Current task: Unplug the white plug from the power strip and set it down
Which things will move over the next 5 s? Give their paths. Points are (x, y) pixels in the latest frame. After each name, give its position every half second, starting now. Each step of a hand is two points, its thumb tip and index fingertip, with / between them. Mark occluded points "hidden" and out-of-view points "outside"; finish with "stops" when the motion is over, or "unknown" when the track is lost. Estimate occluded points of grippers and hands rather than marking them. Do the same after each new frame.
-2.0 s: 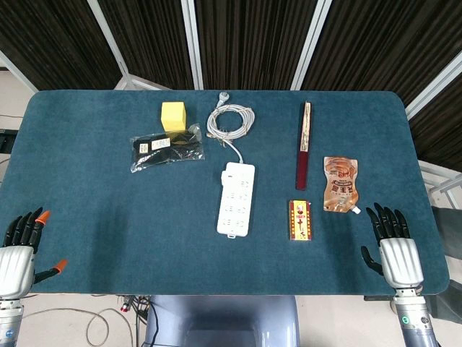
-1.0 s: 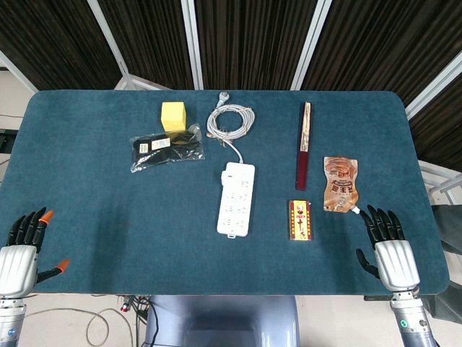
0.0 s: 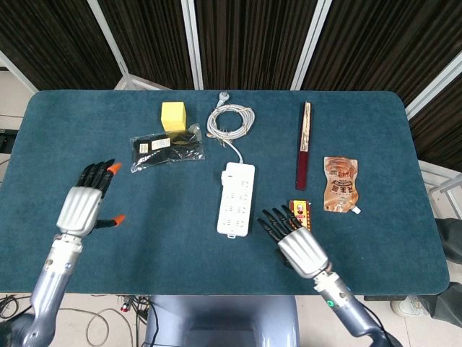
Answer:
left robot hand: (124, 216)/(120, 163) (171, 199)/(177, 148) (207, 196)/(220, 149) (222, 200)/(237, 156) (225, 201)/(239, 159) (227, 201)/(240, 165) (227, 200)/(240, 169) (229, 196)/(240, 170) (230, 194)/(240, 170) (230, 190)/(239, 170) (231, 189)/(239, 170)
right robot hand: (279, 252)/(258, 219) (258, 248)/(238, 216) (253, 245)/(232, 213) (248, 249)/(228, 218) (245, 252)/(226, 223) (245, 252)/(227, 224) (247, 250)/(228, 223) (248, 249)/(230, 222) stops

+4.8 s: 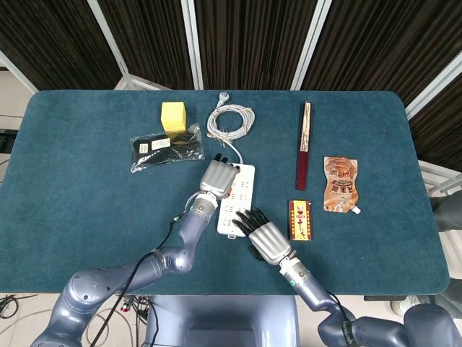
robot's right hand: (247, 229) (248, 229) (247, 231) (246, 233) (244, 235) (244, 237) (242, 239) (241, 240) (240, 241) stops

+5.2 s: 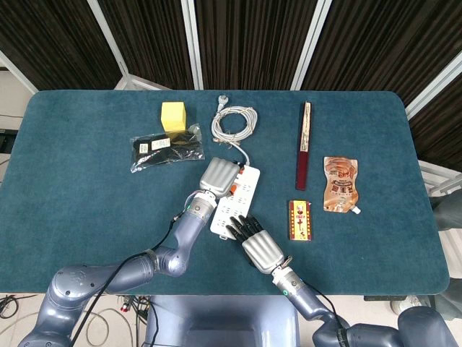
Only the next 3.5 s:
white plug adapter: (232, 179) (227, 172) (226, 163) (208, 171) (185, 191) (157, 205) (153, 200) (157, 197)
left robot hand: (235, 187)/(243, 171) (228, 180)/(233, 162) (225, 171)/(230, 153) (208, 178)/(213, 160) (184, 198)/(189, 178) (152, 214)/(155, 186) (129, 223)/(126, 179) (84, 252)/(73, 202)
right robot hand: (245, 252)/(226, 226) (244, 255)/(224, 229) (242, 260)/(222, 233) (257, 235)/(235, 197) (291, 208)/(279, 174) (315, 207)/(307, 172) (338, 213)/(336, 173) (369, 239)/(376, 196)

